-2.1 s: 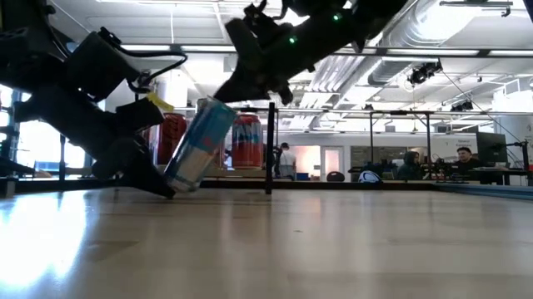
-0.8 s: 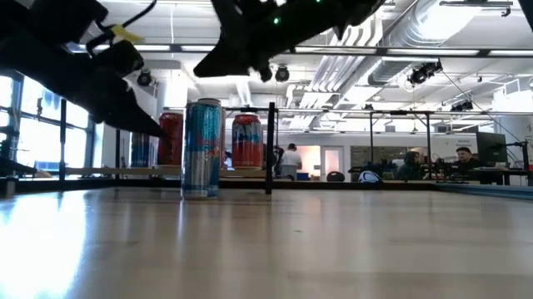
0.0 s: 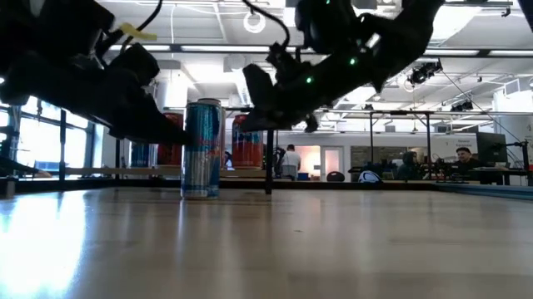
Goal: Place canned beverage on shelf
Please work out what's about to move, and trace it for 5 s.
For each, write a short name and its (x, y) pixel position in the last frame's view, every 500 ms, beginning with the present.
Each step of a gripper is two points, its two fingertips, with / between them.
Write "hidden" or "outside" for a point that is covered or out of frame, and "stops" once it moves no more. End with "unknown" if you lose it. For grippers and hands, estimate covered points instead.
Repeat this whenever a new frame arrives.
blue slim energy drink can: (202, 150) (197, 152) (197, 152) (197, 152) (197, 152) (197, 152) (197, 150) (174, 108) (142, 65) (136, 101) (129, 127)
robot's left gripper: (193, 142)/(193, 142) (181, 144)/(181, 144) (170, 122)/(170, 120) (178, 112)/(182, 105) (187, 114)/(190, 104) (201, 121)/(206, 114) (209, 120)/(213, 116) (196, 83)/(194, 78) (155, 36)/(157, 32) (146, 79)/(155, 81) (136, 102)/(148, 104)
robot's right gripper: (242, 126)/(242, 126) (217, 150)/(217, 150) (214, 147)/(214, 147) stops

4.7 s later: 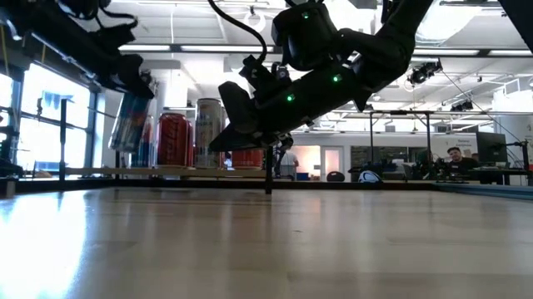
blue slim energy drink can: (133, 115) (126, 135) (132, 135) (132, 136) (132, 136) (130, 136) (125, 136) (121, 136) stops
robot's left gripper: (142, 92)/(152, 94) (135, 107)/(147, 109) (135, 103)/(150, 105) (138, 81)/(154, 81) (146, 111)/(151, 111) (145, 119)/(145, 119) (128, 126)/(128, 126) (136, 113)/(136, 113) (137, 75)/(137, 75) (133, 101)/(133, 101) (133, 108)/(133, 108)

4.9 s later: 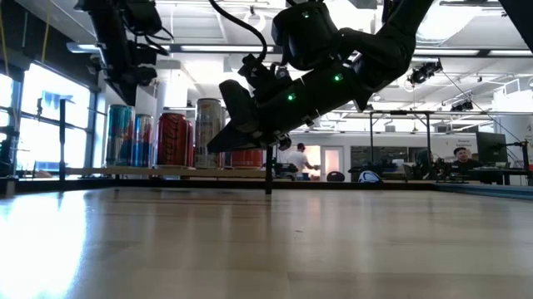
blue slim energy drink can: (120, 136) (121, 136) (123, 136) (127, 136) (132, 137) (132, 137) stops
robot's left gripper: (132, 106)/(132, 106) (140, 107)/(140, 107) (128, 101)/(128, 101) (139, 108)/(139, 108) (138, 97)/(138, 97) (147, 108)/(147, 108) (150, 107)/(150, 107) (148, 109)/(148, 109) (147, 102)/(147, 102) (181, 67)/(181, 67) (162, 95)/(162, 95)
robot's right gripper: (209, 149)/(209, 149) (209, 149)/(209, 149) (209, 150)/(209, 150) (210, 151)/(210, 151) (210, 151)/(210, 151) (210, 150)/(210, 150) (210, 151)/(210, 151) (210, 151)/(210, 151) (210, 151)/(210, 151) (223, 119)/(223, 119) (306, 96)/(306, 96)

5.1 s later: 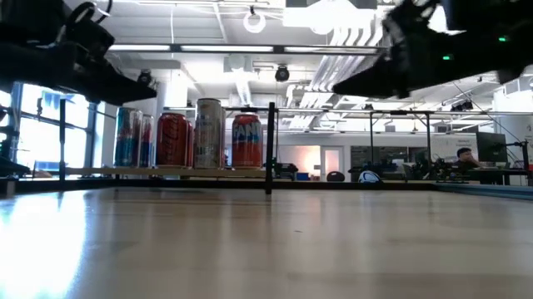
robot's left gripper: (158, 95)/(158, 95) (142, 82)/(142, 82) (140, 74)/(140, 74) (145, 77)/(145, 77) (144, 76)/(144, 76) (144, 78)/(144, 78) (144, 83)/(144, 83) stops
robot's right gripper: (326, 92)/(326, 92) (389, 88)/(389, 88) (394, 90)/(394, 90) (398, 89)/(398, 89) (399, 100)/(399, 100) (402, 90)/(402, 90) stops

